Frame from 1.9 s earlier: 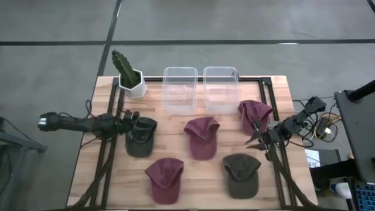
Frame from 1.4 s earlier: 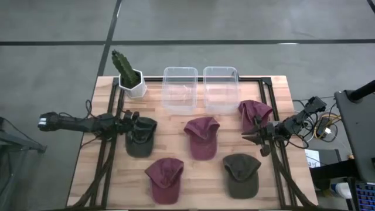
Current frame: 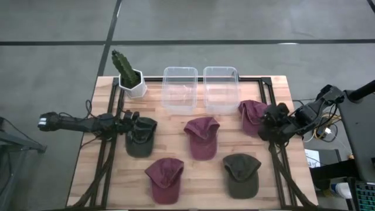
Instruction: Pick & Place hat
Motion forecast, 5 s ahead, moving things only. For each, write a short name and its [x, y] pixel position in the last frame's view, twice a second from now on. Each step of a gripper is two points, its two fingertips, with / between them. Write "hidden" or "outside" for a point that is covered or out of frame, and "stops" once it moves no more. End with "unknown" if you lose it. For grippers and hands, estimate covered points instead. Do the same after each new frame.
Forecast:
robot's left gripper: [153, 127]/[153, 131] [153, 126]/[153, 130] [153, 126]/[153, 130] [153, 124]/[153, 128] [153, 124]/[153, 128] [153, 124]/[153, 128] [153, 123]/[153, 127] [153, 123]/[153, 127] [152, 119]/[153, 123] [151, 116]/[152, 119] [151, 116]/[152, 119]
robot's right gripper: [258, 120]/[260, 118] [260, 120]/[264, 118] [261, 118]/[263, 118] [264, 111]/[264, 111] [270, 108]/[273, 107] [264, 109]/[274, 106] [265, 111]/[275, 110] [259, 112]/[269, 115] [260, 112]/[269, 117] [264, 106]/[270, 113] [264, 103]/[270, 112]

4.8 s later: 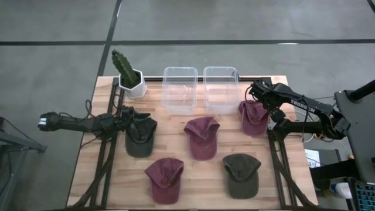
robot's right gripper: [264, 103]/[270, 112] [261, 104]/[268, 113] [258, 110]/[266, 117] [260, 109]/[267, 116] [256, 108]/[264, 115] [249, 116]/[259, 121] [242, 125]/[252, 128] [238, 122]/[248, 124] [238, 126]/[248, 126] [240, 127]/[250, 127] [241, 127]/[248, 127]

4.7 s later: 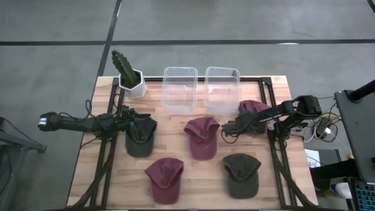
maroon baseball cap: [255, 117] [255, 117] [255, 117] [255, 117] [256, 114] [257, 105] [255, 96] [248, 87] [237, 78] [222, 75] [221, 84]
robot's right gripper: [241, 127]/[250, 127] [243, 127]/[248, 127] [247, 127]/[248, 127] [247, 127]/[248, 127] [249, 126]/[250, 126] [254, 117]/[255, 117] [248, 107]/[249, 107] [245, 101]/[245, 101] [236, 92]/[236, 92] [219, 85]/[219, 85] [217, 92]/[217, 92]

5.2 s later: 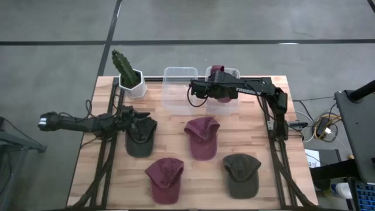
maroon baseball cap: [221, 84] [222, 86] [221, 92] stops
robot's right gripper: [217, 92]/[217, 92] [217, 91]/[218, 91] [216, 91]/[220, 91] [219, 88]/[223, 87] [223, 90]/[228, 89] [231, 90]/[236, 90] [231, 88]/[235, 88] [229, 87]/[233, 87] [229, 89]/[232, 88] [228, 89]/[231, 88] [228, 89]/[229, 89]

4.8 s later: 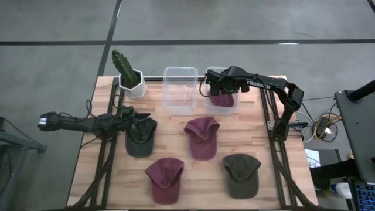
maroon baseball cap: [222, 93] [228, 91] [230, 84] [224, 76] [228, 68] [237, 65] [240, 73] [239, 80] [236, 84] [236, 88] [235, 97]
clear plastic bin: [222, 91] [231, 91] [235, 91] stops
robot's right gripper: [228, 90]/[230, 90] [225, 86]/[226, 86] [226, 76]/[227, 76] [221, 75]/[221, 75] [232, 67]/[232, 67] [242, 78]/[242, 78] [241, 89]/[241, 89] [237, 96]/[237, 96] [236, 99]/[236, 99] [236, 101]/[236, 101] [236, 107]/[236, 103]

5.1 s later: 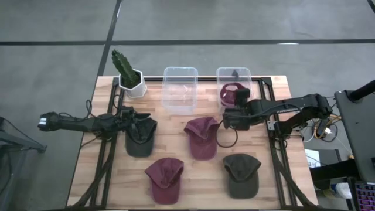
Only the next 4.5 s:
robot's right gripper: [236, 107]/[236, 103] [235, 106]/[236, 100] [234, 111]/[234, 107] [234, 109]/[234, 105] [235, 109]/[234, 106] [234, 108]/[234, 107] [234, 96]/[234, 95] [234, 101]/[234, 101] [233, 109]/[233, 108] [234, 105]/[234, 99]

